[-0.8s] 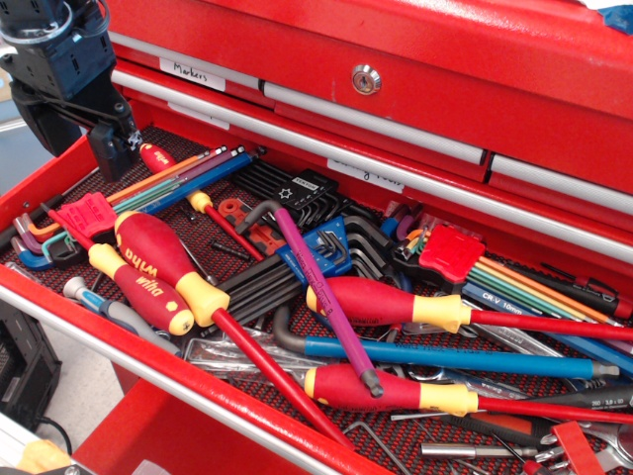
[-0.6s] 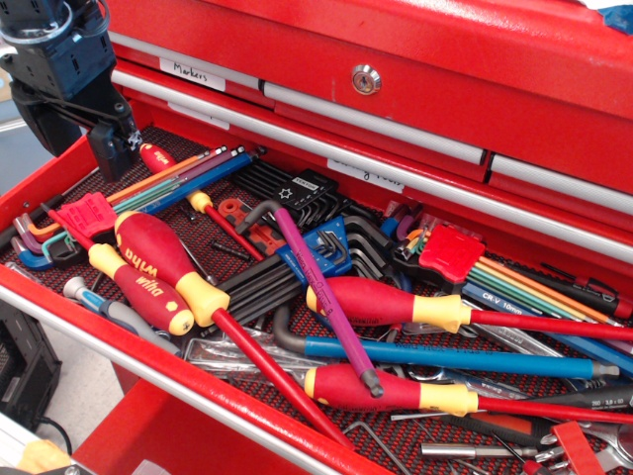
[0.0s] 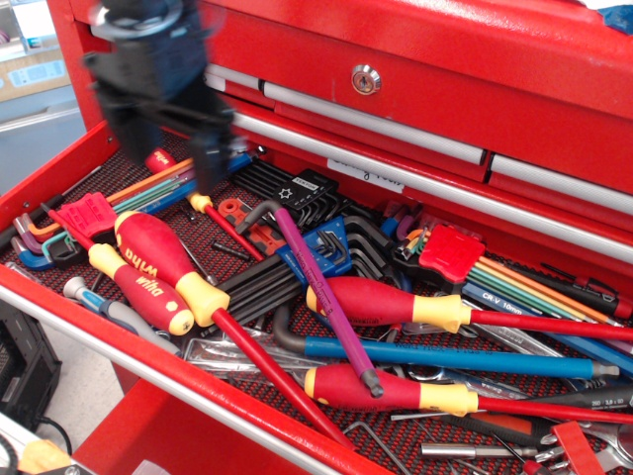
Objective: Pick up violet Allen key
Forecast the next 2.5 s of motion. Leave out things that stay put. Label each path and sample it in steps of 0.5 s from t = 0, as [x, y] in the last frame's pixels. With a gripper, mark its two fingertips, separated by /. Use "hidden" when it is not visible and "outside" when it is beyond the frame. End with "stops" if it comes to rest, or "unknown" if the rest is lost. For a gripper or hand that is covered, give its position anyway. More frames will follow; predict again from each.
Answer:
violet Allen key: [315, 285] [315, 285] [315, 285] [315, 285] [312, 292] [300, 258]
black robot gripper: [139, 163]/[208, 192] [224, 223]/[305, 241] [281, 286]/[365, 296] [279, 331]/[362, 334] [296, 345]/[345, 344] [296, 305]/[328, 304]

